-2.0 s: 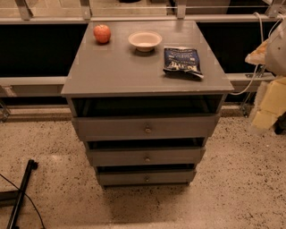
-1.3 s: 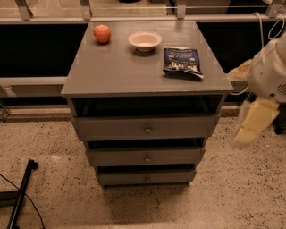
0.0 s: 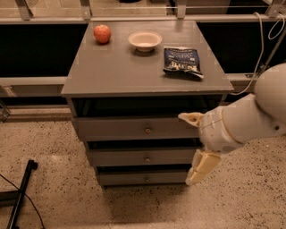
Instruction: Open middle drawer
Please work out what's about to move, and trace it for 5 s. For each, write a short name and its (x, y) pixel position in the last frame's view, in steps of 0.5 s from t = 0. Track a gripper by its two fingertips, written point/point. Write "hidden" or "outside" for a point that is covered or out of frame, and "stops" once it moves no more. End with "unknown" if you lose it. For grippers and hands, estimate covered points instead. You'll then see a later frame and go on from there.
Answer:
robot gripper: (179, 116)/(188, 184) (166, 125)/(177, 189) (162, 128)/(174, 191) (173, 142)/(179, 197) (183, 149)/(183, 197) (181, 149)/(183, 195) (179, 148)/(183, 193) (179, 145)/(184, 186) (178, 142)/(183, 180) (177, 140)/(181, 174) (177, 143)/(179, 168)

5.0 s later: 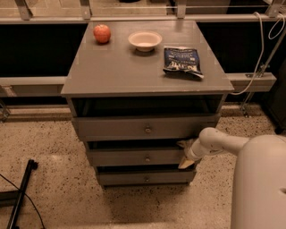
grey wooden drawer: (146, 153) (146, 156) (146, 160) (146, 162) (146, 162) (146, 162) (147, 164) (147, 168) stops
robot gripper: (177, 143)/(179, 168) (178, 147)/(180, 164) (180, 157)/(181, 169) (181, 157)/(186, 184) (182, 149)/(189, 189) (179, 156)/(183, 184) (179, 164)/(181, 182) (179, 170)/(183, 191) (180, 165)/(190, 201) (177, 160)/(184, 188) (174, 156)/(177, 175)

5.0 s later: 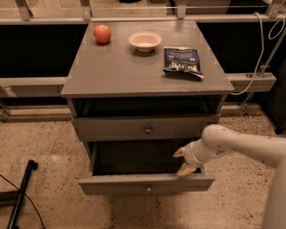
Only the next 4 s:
grey wooden drawer: (147, 168) (147, 168) (147, 168) (147, 169) (147, 172) (147, 174) stops
robot gripper: (174, 156)/(177, 175) (175, 156)/(177, 168) (176, 166)/(177, 168) (175, 172)/(176, 174) (174, 177)/(175, 179) (173, 181)/(175, 183) (174, 182)/(176, 184) (172, 180)/(173, 182) (169, 177)/(171, 180)

